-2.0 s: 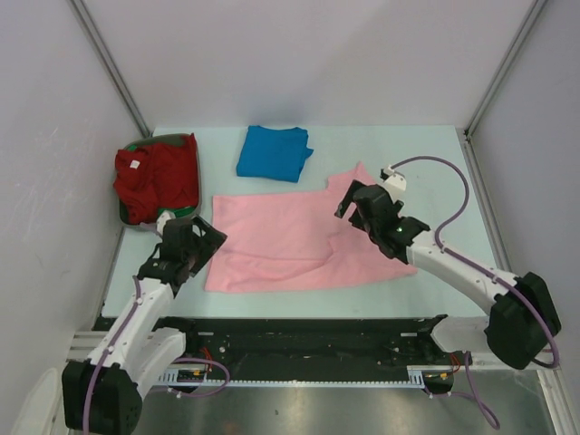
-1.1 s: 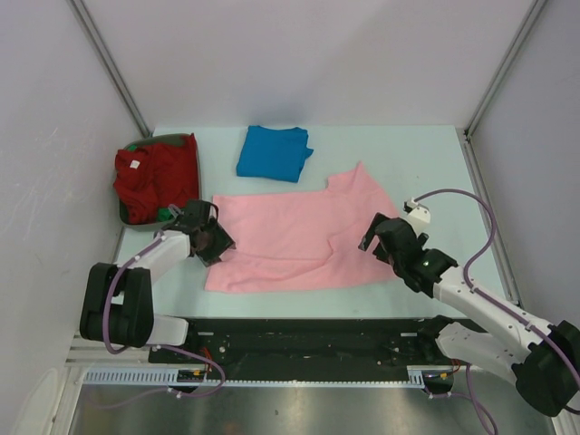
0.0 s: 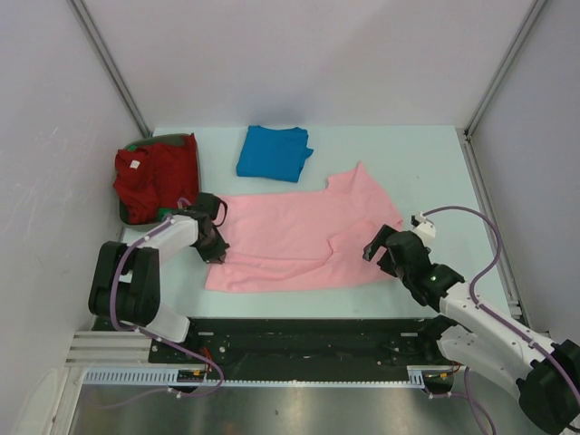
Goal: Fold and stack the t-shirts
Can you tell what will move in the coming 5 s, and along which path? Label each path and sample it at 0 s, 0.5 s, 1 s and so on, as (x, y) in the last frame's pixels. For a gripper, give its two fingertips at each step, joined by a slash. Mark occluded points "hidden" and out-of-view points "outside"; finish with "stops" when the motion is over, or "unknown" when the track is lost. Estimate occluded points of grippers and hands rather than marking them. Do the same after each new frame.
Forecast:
robot's left gripper: (221, 261)/(221, 261) (218, 252)/(218, 252) (216, 268)/(217, 268) (210, 269)/(215, 266) (204, 249)/(215, 240) (209, 228)/(228, 215) (217, 235)/(237, 221) (218, 258)/(238, 244) (217, 261)/(237, 246) stops
robot's right gripper: (366, 248)/(393, 261) (365, 247)/(392, 261) (366, 248)/(392, 261) (367, 249)/(393, 262) (376, 229)/(403, 243) (381, 194)/(404, 211) (389, 219)/(412, 237) (409, 229)/(432, 251) (396, 268)/(415, 293) (409, 276)/(409, 276) (407, 290)/(407, 290)

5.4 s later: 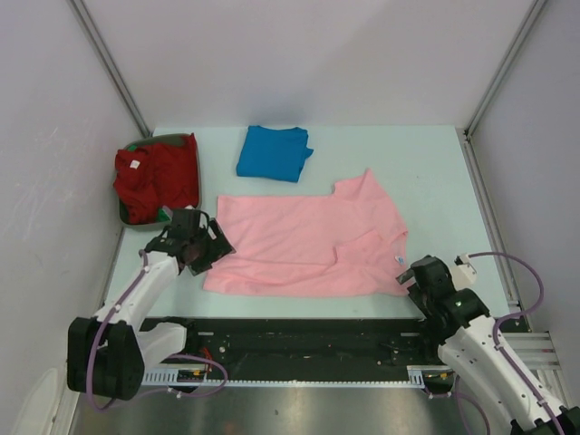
pink t-shirt: (314, 243) (314, 243) (314, 243) (314, 243) (314, 243) (314, 243) (314, 245) (314, 252) stops
robot's left gripper: (211, 265)/(233, 250) (221, 259)/(248, 249) (240, 281)/(271, 282) (254, 288)/(271, 276) (224, 268)/(244, 250) (222, 270)/(243, 252) (222, 269)/(243, 251) (224, 269)/(245, 252) (223, 268)/(247, 252) (219, 229)/(247, 215) (216, 213)/(242, 206)
robot's right gripper: (402, 278)/(423, 303) (365, 250)/(396, 260) (334, 291)/(365, 281) (318, 315)/(341, 290) (302, 309)/(308, 283) (303, 300)/(308, 281) (306, 295)/(306, 293) (310, 313)/(310, 313) (305, 314)/(312, 288) (360, 169)/(399, 168) (347, 175)/(382, 173)

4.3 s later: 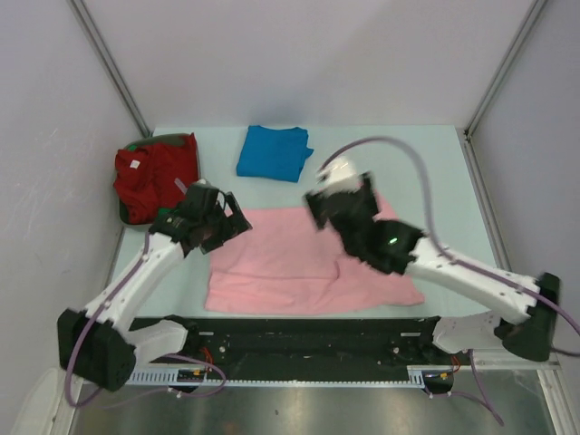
robot's left gripper: (222, 243)/(249, 227) (221, 212)/(247, 204) (193, 208)/(218, 198) (211, 214)/(236, 205) (214, 218)/(237, 211) (221, 213)/(225, 212) stops
robot's right gripper: (322, 205)/(358, 192) (350, 171)/(386, 170) (342, 187)/(376, 183) (338, 185)/(372, 181) (338, 185)/(372, 181) (355, 180)/(387, 183) (363, 182)/(389, 191) (353, 174)/(377, 182) (357, 174)/(369, 179) (365, 178)/(366, 179) (373, 182)/(373, 182)

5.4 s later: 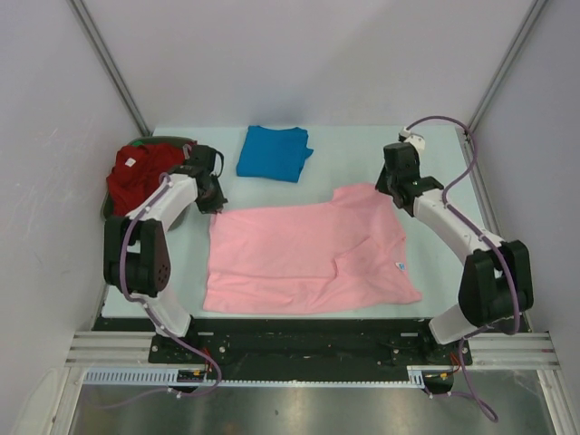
pink t-shirt: (313, 256) (312, 265) (310, 275) (310, 279) (310, 280) (310, 280) (310, 280) (310, 280) (312, 279) (320, 277) (321, 276)
robot's left gripper: (218, 211)/(218, 211) (213, 233)/(213, 233) (210, 243)/(211, 243) (210, 256)/(221, 252) (201, 266)/(230, 254) (217, 248)/(245, 238) (221, 246)/(249, 235) (221, 253)/(248, 243) (221, 253)/(248, 243) (219, 254)/(247, 244) (214, 250)/(242, 240)
robot's right gripper: (386, 182)/(386, 182) (407, 211)/(407, 211) (405, 249)/(405, 249) (409, 262)/(409, 262) (375, 275)/(409, 288) (388, 230)/(418, 248) (393, 235)/(420, 253) (400, 248)/(411, 255) (404, 248)/(404, 248) (413, 241)/(413, 241) (408, 206)/(432, 227)

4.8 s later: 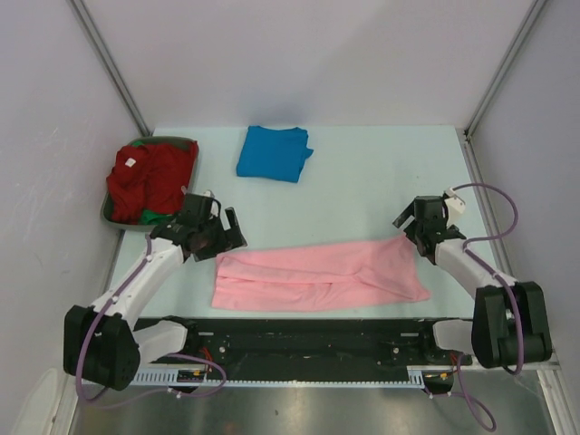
pink t-shirt: (321, 276) (321, 276) (320, 276) (318, 275) (315, 275) (312, 271) (313, 253) (323, 218) stops
robot's left gripper: (216, 253)/(245, 243) (221, 260)/(249, 251) (233, 262)/(260, 252) (237, 262)/(262, 251) (236, 259)/(261, 248) (230, 258)/(256, 247) (228, 254)/(254, 243) (228, 255)/(254, 243) (231, 255)/(257, 245) (238, 263)/(263, 252) (238, 258)/(262, 247)
robot's right gripper: (403, 221)/(426, 240) (395, 221)/(419, 241) (384, 261)/(406, 284) (384, 282)/(407, 306) (384, 276)/(404, 300) (390, 280)/(390, 280) (390, 232)/(390, 232) (366, 168)/(373, 173) (380, 154)/(408, 163) (337, 238)/(365, 247) (311, 281)/(336, 293)

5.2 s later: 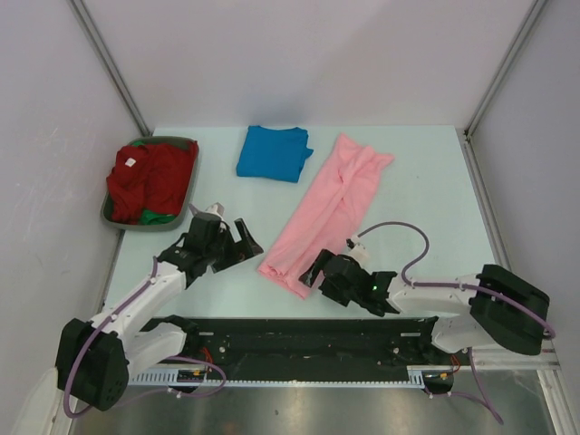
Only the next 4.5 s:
pink t-shirt: (325, 215) (323, 216) (327, 217) (343, 225) (351, 230) stops
robot's left gripper: (236, 261)/(261, 250) (234, 261)/(259, 251) (233, 266)/(258, 256) (248, 282)/(273, 275) (273, 283)/(299, 278) (314, 274)/(337, 271) (332, 287)/(356, 285) (331, 284)/(356, 282) (326, 289)/(352, 287) (338, 295)/(363, 296)
robot's right gripper: (301, 278)/(325, 291) (292, 283)/(299, 288) (303, 288)/(303, 288) (353, 299)/(353, 299) (366, 295)/(393, 308) (364, 278)/(395, 290) (377, 279)/(408, 292) stops

